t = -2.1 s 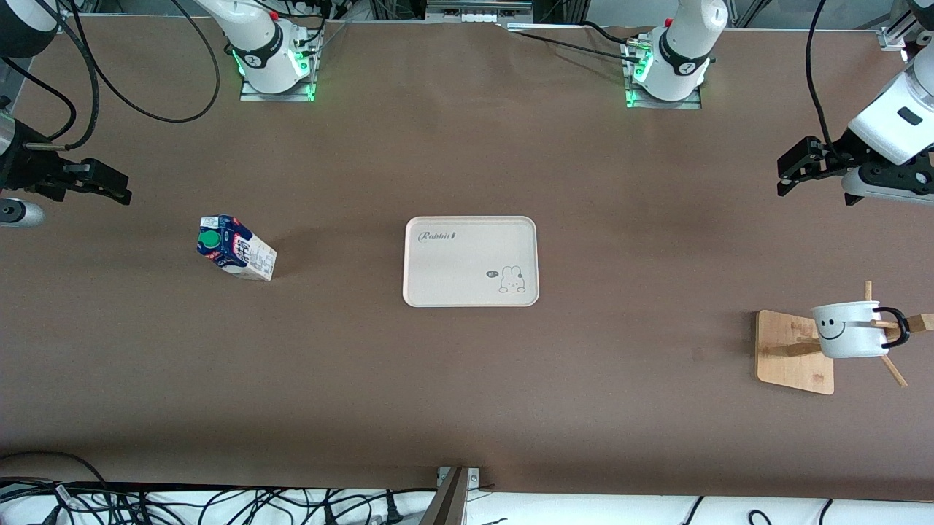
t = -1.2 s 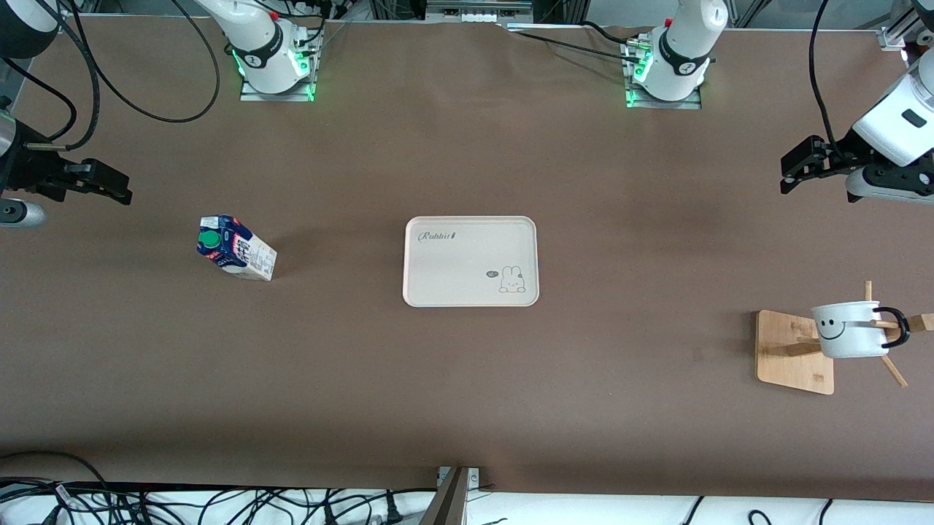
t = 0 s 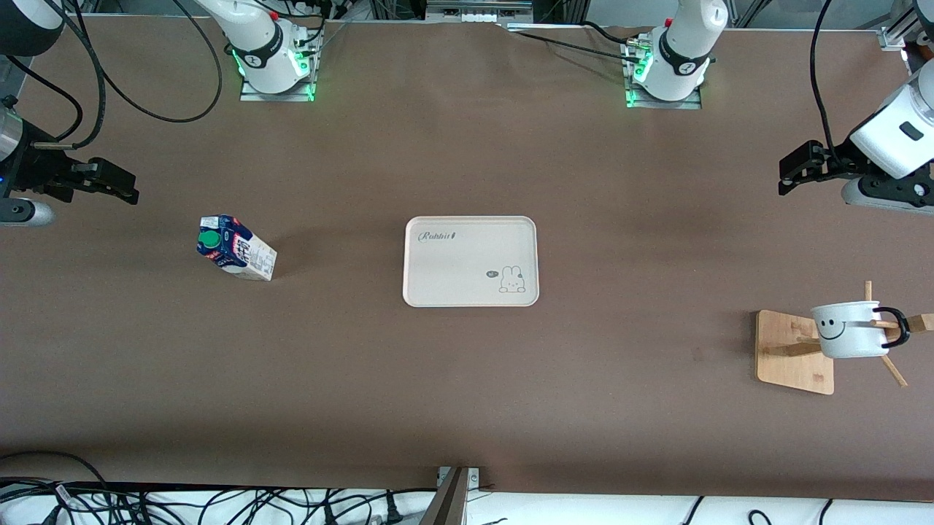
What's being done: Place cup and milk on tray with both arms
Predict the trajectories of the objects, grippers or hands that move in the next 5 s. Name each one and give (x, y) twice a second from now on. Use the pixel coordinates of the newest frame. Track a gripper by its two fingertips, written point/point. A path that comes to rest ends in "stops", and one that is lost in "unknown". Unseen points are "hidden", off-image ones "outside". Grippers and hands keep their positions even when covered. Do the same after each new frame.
white smiley mug: (854, 328) (854, 328) (854, 328) (854, 328) (854, 328) (854, 329) (855, 334) (856, 339) (843, 332) (823, 319) (794, 287)
robot's left gripper: (782, 190)/(843, 199) (777, 196)/(836, 201) (781, 203)/(836, 201) (806, 252)/(855, 241) (805, 284)/(835, 268) (817, 316)/(835, 295) (824, 335)/(840, 320) (826, 333)/(830, 329) (813, 319)/(815, 317) (795, 310)/(798, 309) (776, 263)/(779, 263)
robot's right gripper: (73, 197)/(133, 199) (73, 197)/(133, 199) (73, 197)/(133, 199) (108, 214)/(163, 215) (136, 219)/(189, 218) (169, 230)/(217, 229) (178, 235)/(224, 233) (177, 237)/(221, 235) (183, 234)/(227, 232) (189, 231)/(232, 230) (198, 230)/(233, 228)

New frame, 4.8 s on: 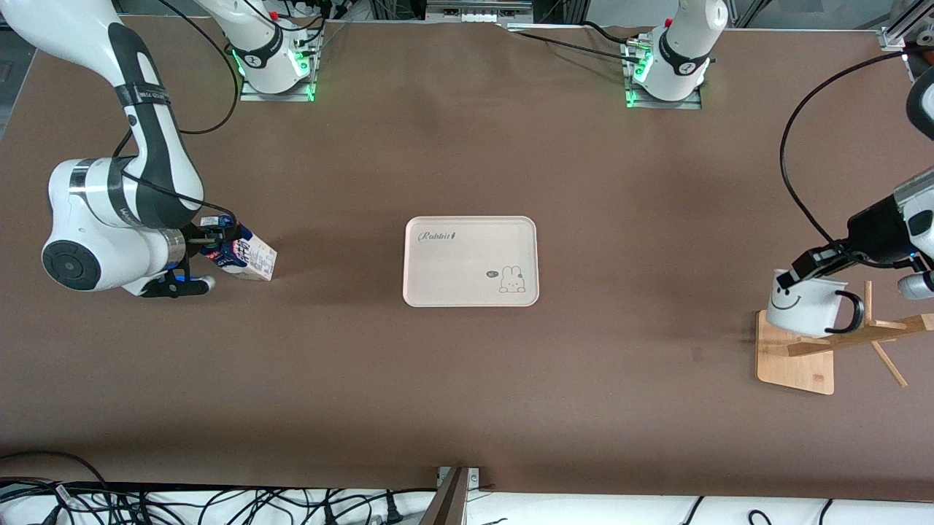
blue and white milk carton: (236, 248) (236, 245) (232, 235) (234, 208) (292, 206) (349, 203) (389, 220) (419, 238) (433, 245) stops
white smiley mug: (808, 306) (776, 264) (749, 226) (740, 208) (736, 204) stops
robot's left gripper: (780, 286)/(784, 285) (762, 237)/(765, 237) (732, 195)/(736, 196) (721, 176)/(725, 178) (714, 165)/(719, 166) stops
robot's right gripper: (192, 230)/(235, 229) (207, 229)/(230, 228) (205, 222)/(228, 221) (197, 182)/(220, 182) (262, 168)/(285, 169) (321, 170)/(345, 170) (374, 185)/(397, 182) (391, 209)/(413, 206) (406, 216)/(427, 212) (403, 223)/(425, 220) (398, 224)/(419, 221)

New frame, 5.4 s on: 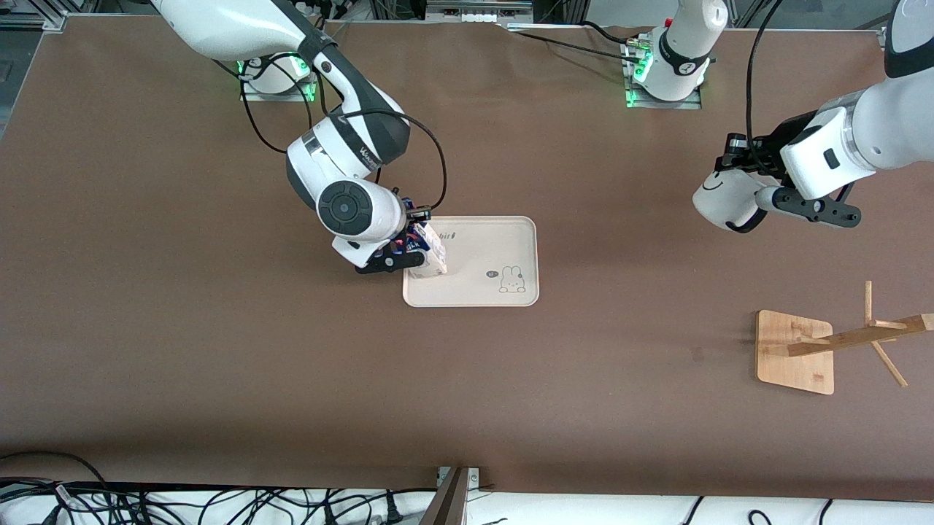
white smiley mug: (731, 200) (731, 200) (731, 200) (717, 194) (702, 188) (640, 221) (555, 241) (512, 241) (505, 244) stops
robot's left gripper: (717, 165)/(722, 167) (718, 165)/(723, 167) (718, 166)/(723, 167) (719, 166)/(723, 167) (711, 159)/(716, 160) (626, 190)/(630, 191) (531, 227)/(535, 227) (489, 234)/(493, 234) (477, 235)/(494, 231) (499, 255)/(538, 245) (607, 245)/(657, 247)
robot's right gripper: (392, 222)/(413, 219) (389, 231)/(422, 227) (399, 235)/(440, 232) (401, 217)/(445, 215) (384, 206)/(431, 205) (333, 213)/(384, 217) (220, 231)/(275, 241) (163, 247)/(221, 251) (140, 253)/(200, 251) (89, 256)/(150, 255) (38, 243)/(99, 242)

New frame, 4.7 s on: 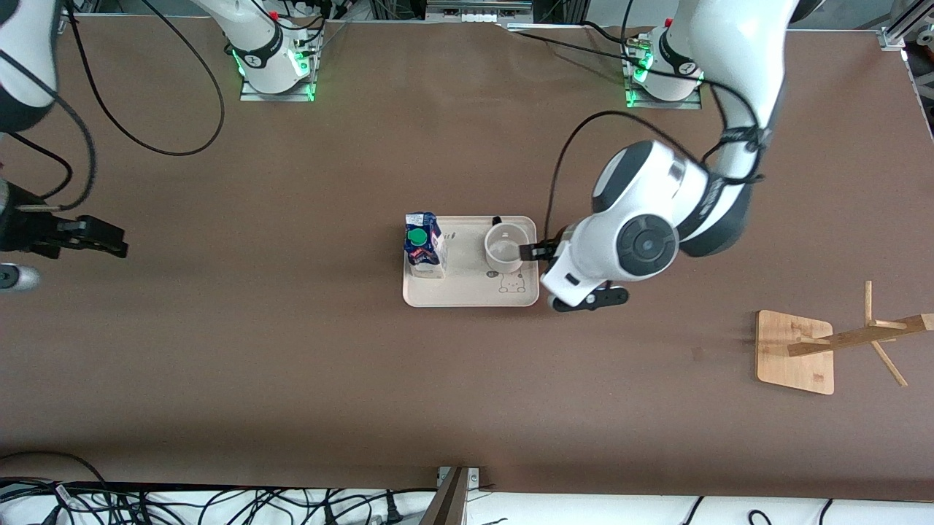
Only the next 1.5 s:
robot's left gripper: (532, 249)/(577, 244) (659, 242)/(713, 247) (774, 181)/(835, 183) (770, 173)/(830, 176)
robot's right gripper: (60, 252)/(122, 252) (48, 237)/(108, 235) stops

